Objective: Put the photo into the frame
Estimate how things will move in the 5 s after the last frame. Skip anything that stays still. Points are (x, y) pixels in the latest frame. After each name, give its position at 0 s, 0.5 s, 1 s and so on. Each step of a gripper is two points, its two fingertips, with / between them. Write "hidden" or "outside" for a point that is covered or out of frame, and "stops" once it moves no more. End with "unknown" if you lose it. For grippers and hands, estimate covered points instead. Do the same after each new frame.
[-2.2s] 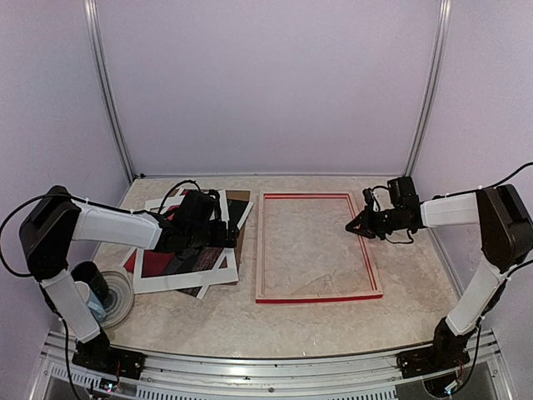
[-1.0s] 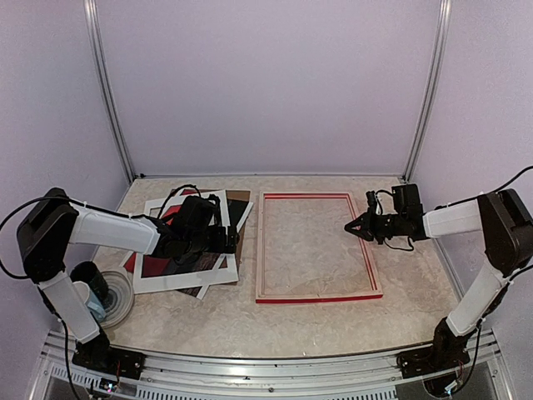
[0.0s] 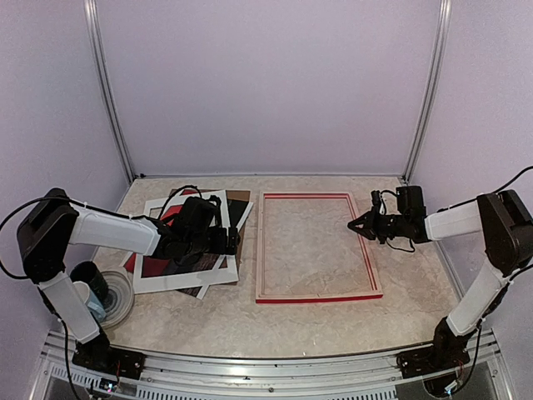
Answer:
clear plastic sheet: (314, 242) (314, 242) (314, 241) (314, 241) (313, 241) (310, 241) (307, 235) (304, 222) (301, 210) (301, 218) (301, 226)
robot's left gripper: (210, 237)/(239, 239) (210, 237)/(239, 239) (210, 238)/(240, 240) (211, 238)/(241, 240) (212, 239)/(241, 241) (213, 241)/(243, 243) (228, 228)/(258, 230) (229, 223)/(259, 223) (196, 227)/(227, 225) (189, 228)/(220, 225) (192, 230)/(223, 227)
robot's right gripper: (350, 225)/(350, 225) (350, 226)/(350, 226) (350, 223)/(350, 223) (351, 223)/(351, 223) (351, 227)/(351, 227) (346, 224)/(347, 226) (342, 226)/(342, 227) (344, 211)/(344, 211) (333, 168)/(333, 168) (336, 207)/(336, 207) (340, 212)/(340, 212)

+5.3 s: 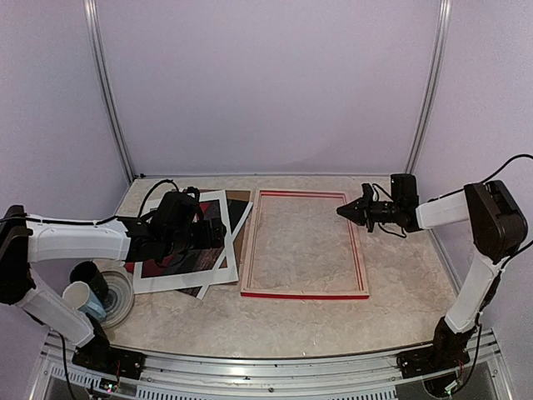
clear plastic sheet: (301, 231) (301, 229) (301, 228) (302, 233) (302, 238) (301, 235) (300, 232) (298, 227) (296, 220) (290, 208) (300, 234)
robot's left gripper: (194, 232)/(225, 230) (198, 238)/(230, 236) (201, 237)/(233, 235) (201, 237)/(233, 235) (204, 241)/(236, 240) (215, 227)/(246, 225) (213, 222)/(242, 220) (210, 219)/(239, 217) (211, 217)/(239, 215) (191, 206)/(220, 200) (190, 206)/(219, 201)
robot's right gripper: (339, 210)/(339, 210) (336, 204)/(336, 205) (336, 205)/(336, 205) (337, 214)/(338, 218) (333, 223)/(334, 229) (332, 218)/(332, 218) (330, 213)/(330, 213) (327, 216)/(327, 216) (320, 190)/(320, 190) (315, 180)/(315, 180) (317, 222)/(317, 222)

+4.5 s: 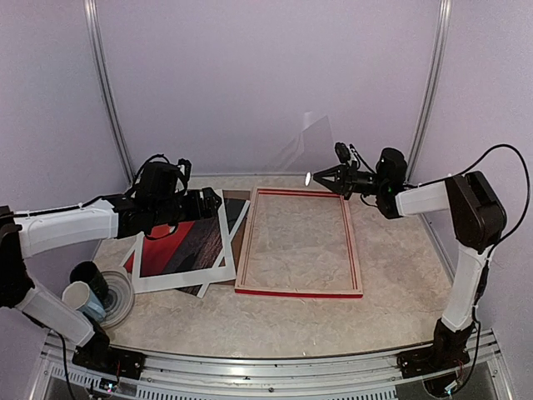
clear plastic sheet: (289, 206) (300, 234) (303, 235) (305, 233) (306, 230) (307, 231) stops
robot's right gripper: (315, 177)/(315, 177) (317, 222)/(317, 222) (322, 225)/(322, 225) (328, 218)/(328, 219) (335, 216)/(335, 217) (338, 218)/(338, 218) (339, 221)/(339, 221) (339, 224)/(339, 225) (338, 223)/(339, 227) (339, 224)/(339, 228) (343, 233)/(344, 238)

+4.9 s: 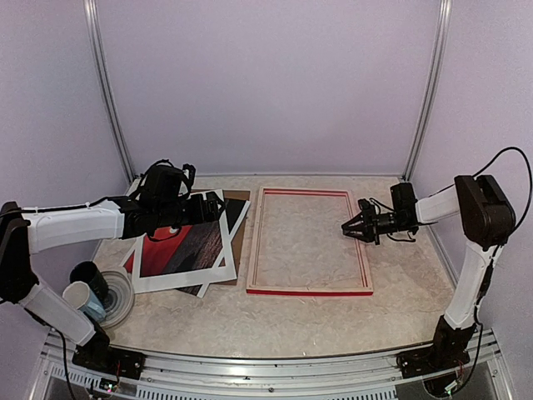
robot's right gripper: (342, 228)/(343, 232) (343, 235)/(343, 235) (341, 215)/(341, 215) (339, 207)/(339, 207) (339, 218)/(339, 218) (339, 225)/(339, 225) (340, 230)/(340, 230) stops

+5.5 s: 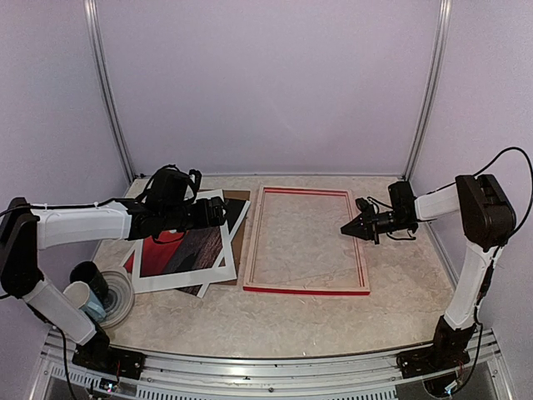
clear plastic sheet: (306, 235) (306, 234) (306, 233) (306, 232) (305, 230) (303, 224) (302, 217) (299, 219) (296, 213) (295, 215) (297, 227)
robot's left gripper: (202, 217)/(230, 212) (202, 218)/(230, 213) (205, 219)/(233, 214) (236, 208)/(260, 204) (252, 227)/(263, 225) (237, 227)/(249, 224) (232, 210)/(244, 206) (232, 213)/(245, 208) (232, 218)/(245, 213) (213, 198)/(228, 191) (214, 203)/(228, 196)
robot's right gripper: (343, 230)/(343, 230) (341, 227)/(342, 231) (340, 223)/(342, 231) (340, 219)/(341, 223) (341, 218)/(341, 218) (337, 186)/(337, 186) (333, 197)/(333, 197) (331, 212)/(331, 212) (330, 193)/(330, 193) (321, 170)/(321, 170) (318, 217)/(318, 217)

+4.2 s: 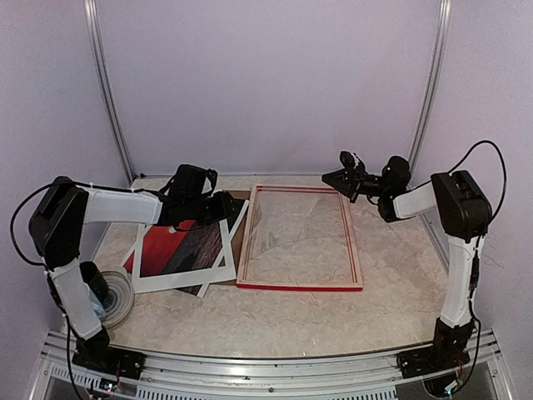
clear plastic sheet: (294, 208) (296, 221) (297, 231) stops
robot's left gripper: (226, 213)/(239, 207) (211, 198)/(226, 191) (219, 214)/(234, 208) (229, 218)/(244, 212) (231, 221)/(246, 216) stops
robot's right gripper: (323, 179)/(323, 179) (321, 185)/(321, 185) (318, 223)/(318, 223) (321, 227)/(321, 227) (324, 228)/(324, 228) (327, 228)/(327, 228) (329, 225)/(329, 225) (330, 225)/(330, 225) (330, 227)/(330, 227) stops

